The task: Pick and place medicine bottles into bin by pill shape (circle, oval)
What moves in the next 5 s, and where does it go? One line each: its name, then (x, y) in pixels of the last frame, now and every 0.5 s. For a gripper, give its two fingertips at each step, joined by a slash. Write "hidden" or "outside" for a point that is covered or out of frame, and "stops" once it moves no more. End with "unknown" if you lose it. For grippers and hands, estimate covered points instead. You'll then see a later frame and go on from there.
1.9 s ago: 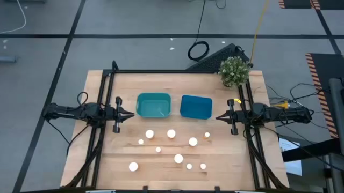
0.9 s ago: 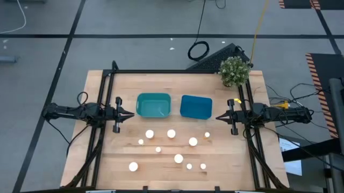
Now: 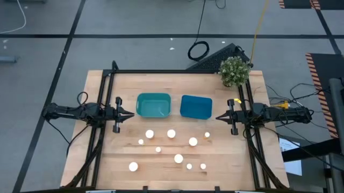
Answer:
robot's left gripper: (135, 115)/(135, 116) (135, 115)/(135, 116) (135, 115)/(135, 116) (135, 115)/(135, 116) (135, 115)/(135, 116) (135, 115)/(135, 116) (131, 110)/(131, 111) (123, 99)/(123, 101) (135, 103)/(135, 105) (145, 106)/(145, 107) (148, 115)/(148, 117)
robot's right gripper: (215, 120)/(215, 120) (215, 120)/(215, 120) (215, 120)/(215, 120) (215, 120)/(215, 120) (216, 120)/(216, 120) (216, 120)/(216, 120) (216, 120)/(216, 120) (215, 120)/(215, 120) (216, 119)/(216, 119) (219, 107)/(219, 107) (205, 106)/(205, 106)

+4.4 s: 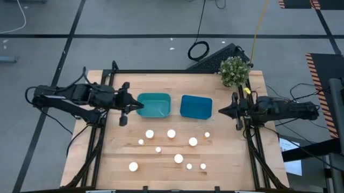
robot's left gripper: (145, 105)/(145, 107) (148, 113)/(147, 114) (150, 122)/(150, 124) (153, 130)/(153, 139) (151, 128)/(151, 140) (151, 128)/(151, 140) (151, 127)/(151, 138) (151, 128)/(151, 137) (151, 129)/(151, 137) (152, 129)/(152, 137) (154, 123)/(153, 131)
robot's right gripper: (219, 110)/(219, 110) (208, 106)/(208, 106) (199, 109)/(199, 109) (201, 112)/(201, 112) stops

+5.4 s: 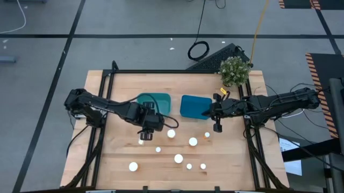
robot's left gripper: (153, 117)/(153, 125) (151, 108)/(151, 117) (150, 94)/(151, 101) (147, 99)/(148, 106) (146, 98)/(148, 105) (145, 96)/(148, 105) (146, 96)/(149, 106) (145, 93)/(149, 104) (146, 96)/(149, 108) stops
robot's right gripper: (202, 114)/(202, 114) (202, 114)/(202, 114) (202, 114)/(202, 114) (203, 116)/(203, 116) (199, 116)/(199, 116) (196, 112)/(196, 112) (196, 111)/(196, 111) (191, 114)/(191, 114) (178, 129)/(179, 123) (170, 138)/(170, 128) (169, 138)/(170, 127)

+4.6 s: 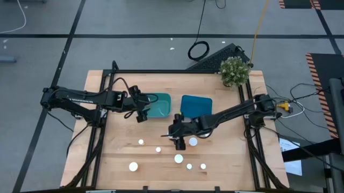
large amber pill bottle with white cap: (171, 135) (171, 135) (171, 134) (169, 131) (164, 123) (163, 114) (161, 104) (158, 100) stops
robot's right gripper: (170, 139)/(170, 129) (169, 138)/(170, 127) (170, 137)/(170, 129) (169, 136)/(169, 128) (160, 122)/(161, 115) (160, 99)/(163, 92) (160, 100)/(162, 94) (156, 101)/(158, 95) stops

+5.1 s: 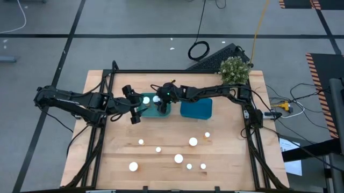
robot's left gripper: (144, 95)/(147, 108) (143, 96)/(147, 108) (144, 99)/(146, 109) (144, 99)/(147, 109) (144, 99)/(147, 109) (144, 99)/(147, 109) (145, 101)/(148, 110) (154, 104)/(156, 114) (159, 106)/(159, 116) stops
robot's right gripper: (154, 102)/(157, 95) (155, 101)/(158, 93) (161, 104)/(163, 99) (160, 101)/(161, 98) (159, 103)/(160, 101) (164, 110)/(165, 107) (186, 136)/(186, 133) (190, 145)/(191, 136) stops

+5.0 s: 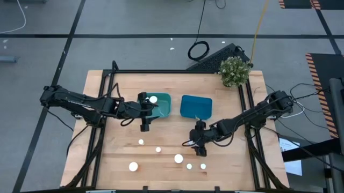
large amber pill bottle with white cap: (193, 142) (193, 142) (190, 141) (181, 125) (171, 109) (164, 99) (162, 96) (163, 99) (163, 101) stops
robot's left gripper: (158, 106)/(159, 116) (158, 106)/(159, 116) (158, 106)/(159, 116) (154, 111)/(155, 121) (146, 106)/(147, 116) (146, 106)/(147, 115) (146, 103)/(148, 112) (146, 102)/(148, 112) (146, 102)/(148, 112) (146, 102)/(148, 112) (148, 106)/(149, 116)
robot's right gripper: (191, 148)/(192, 136) (192, 145)/(192, 137) (189, 144)/(189, 136) (182, 130)/(183, 122) (171, 111)/(172, 103) (161, 98)/(163, 92) (161, 98)/(164, 92) (162, 100)/(164, 95) (162, 103)/(165, 97) (160, 103)/(163, 97) (162, 109)/(164, 101)

